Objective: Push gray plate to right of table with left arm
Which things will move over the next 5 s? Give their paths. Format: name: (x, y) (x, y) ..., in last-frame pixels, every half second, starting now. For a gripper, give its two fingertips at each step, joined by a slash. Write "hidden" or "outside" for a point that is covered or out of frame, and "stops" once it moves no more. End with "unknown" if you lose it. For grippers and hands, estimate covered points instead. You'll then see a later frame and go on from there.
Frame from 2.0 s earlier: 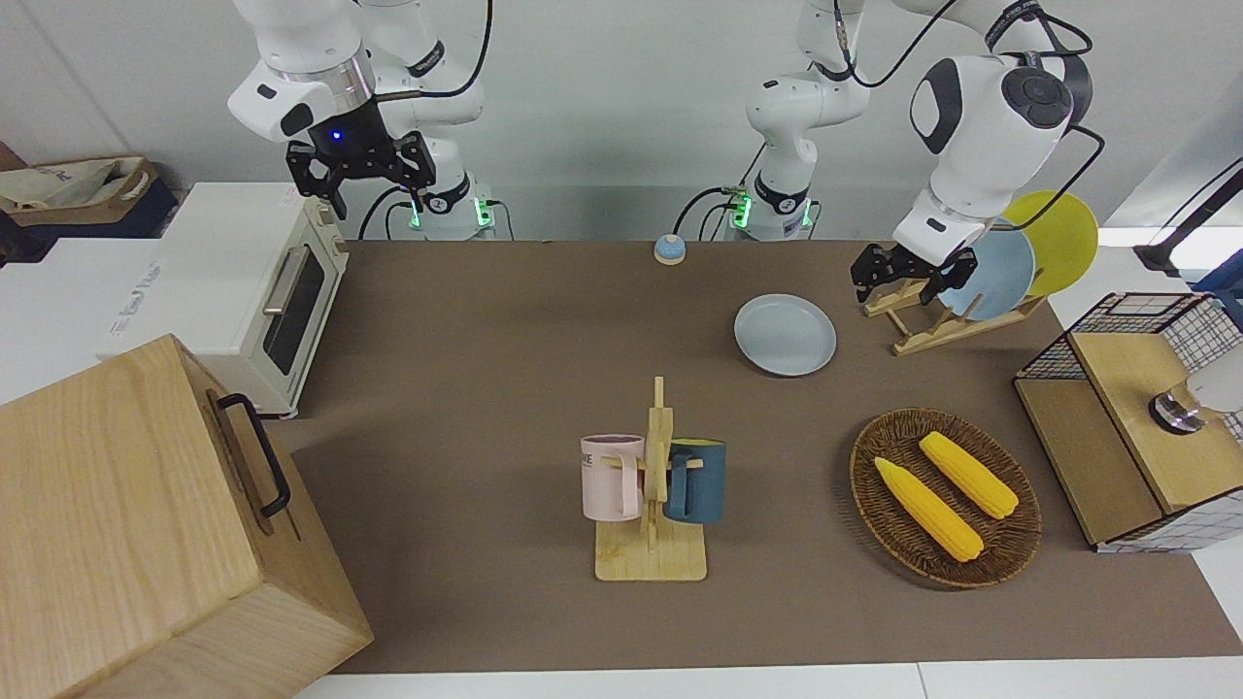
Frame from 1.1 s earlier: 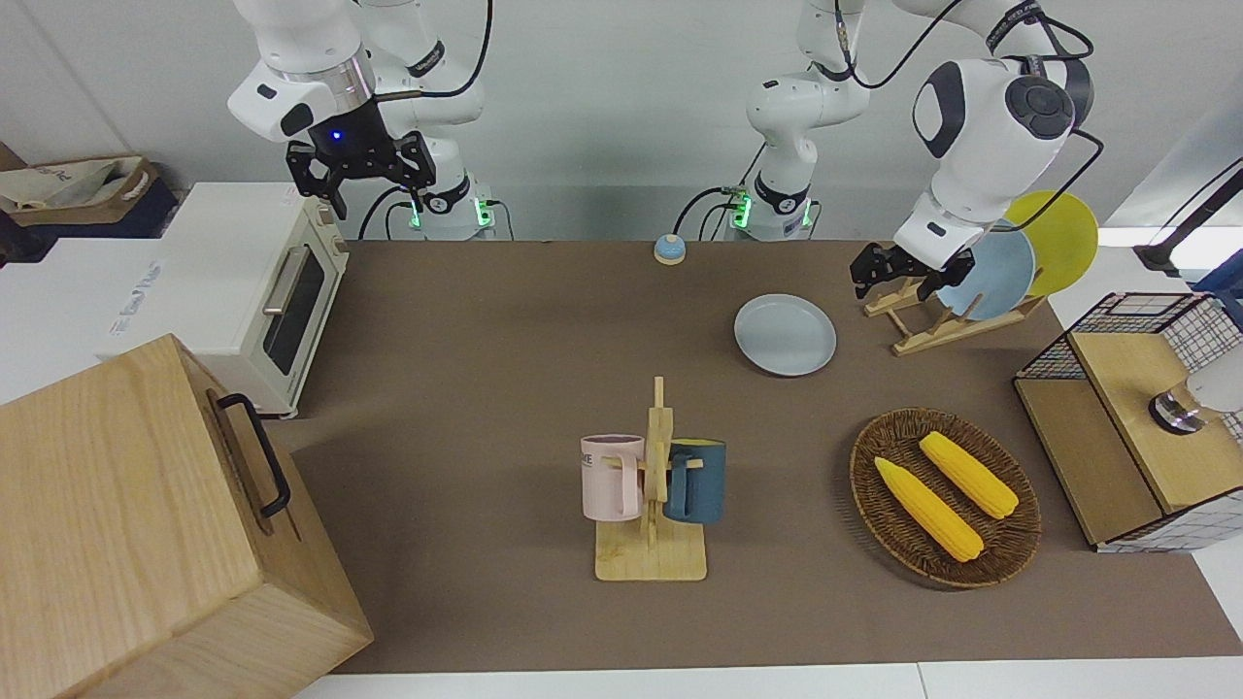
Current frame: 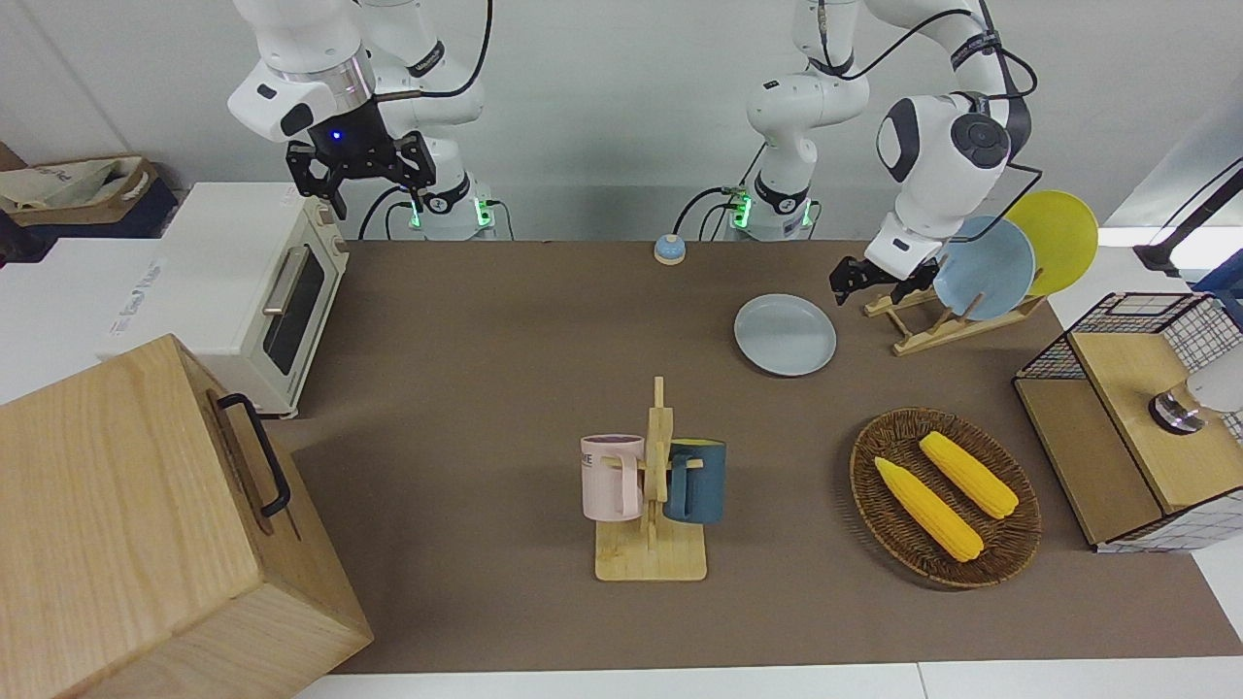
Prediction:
gray plate: (785, 334) (785, 334) (785, 334) (785, 334) (785, 334) (785, 333) (777, 333) (743, 334) (686, 335) (630, 336) (579, 339)
robot's left gripper: (840, 301)/(891, 300) (825, 309)/(872, 307) (819, 316)/(865, 314) (812, 325)/(857, 323) (811, 328)/(853, 327) (826, 332)/(831, 331) (824, 332)/(826, 332) (784, 329)/(786, 329) (738, 323)/(740, 322) (673, 322)/(675, 322) (620, 326)/(622, 325)

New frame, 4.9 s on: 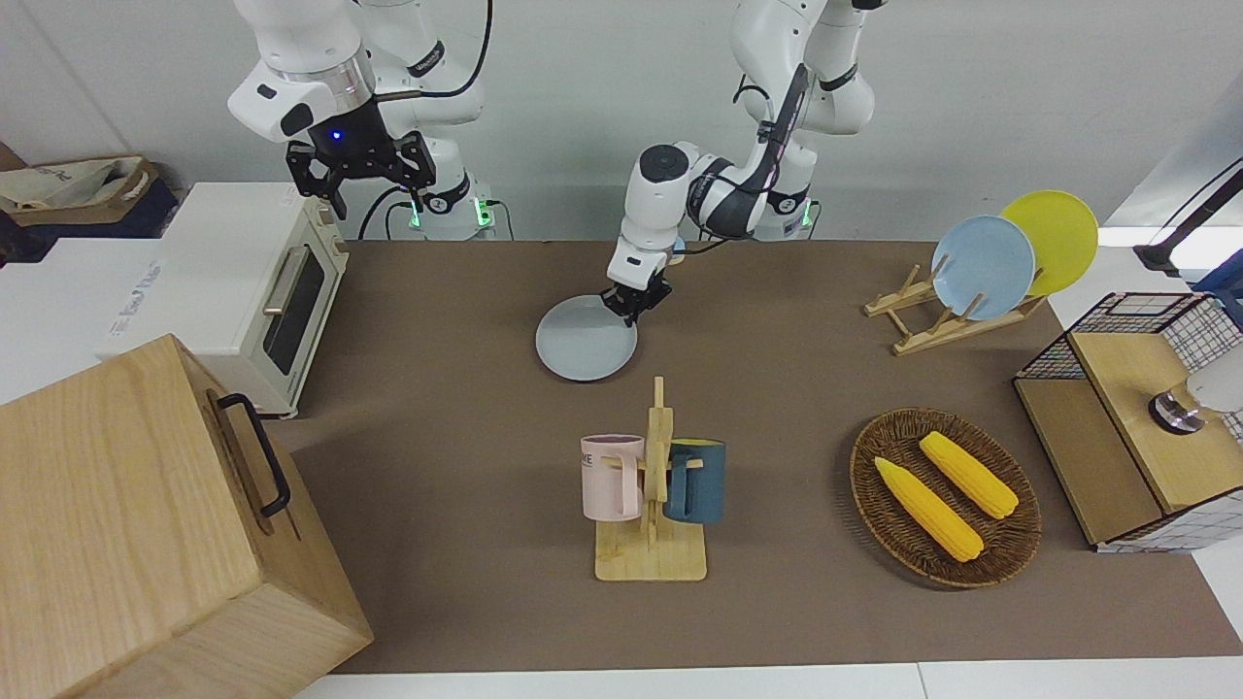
gray plate: (587, 338) (533, 346) (510, 349) stops
robot's left gripper: (627, 324)/(629, 324) (574, 333)/(576, 333) (552, 337)/(553, 336) (542, 342)/(560, 337) (546, 346)/(589, 331) (623, 343)/(672, 325) (733, 338)/(788, 323) (842, 310)/(900, 300) (840, 282)/(896, 277) (839, 251)/(892, 246) (839, 253)/(890, 246)

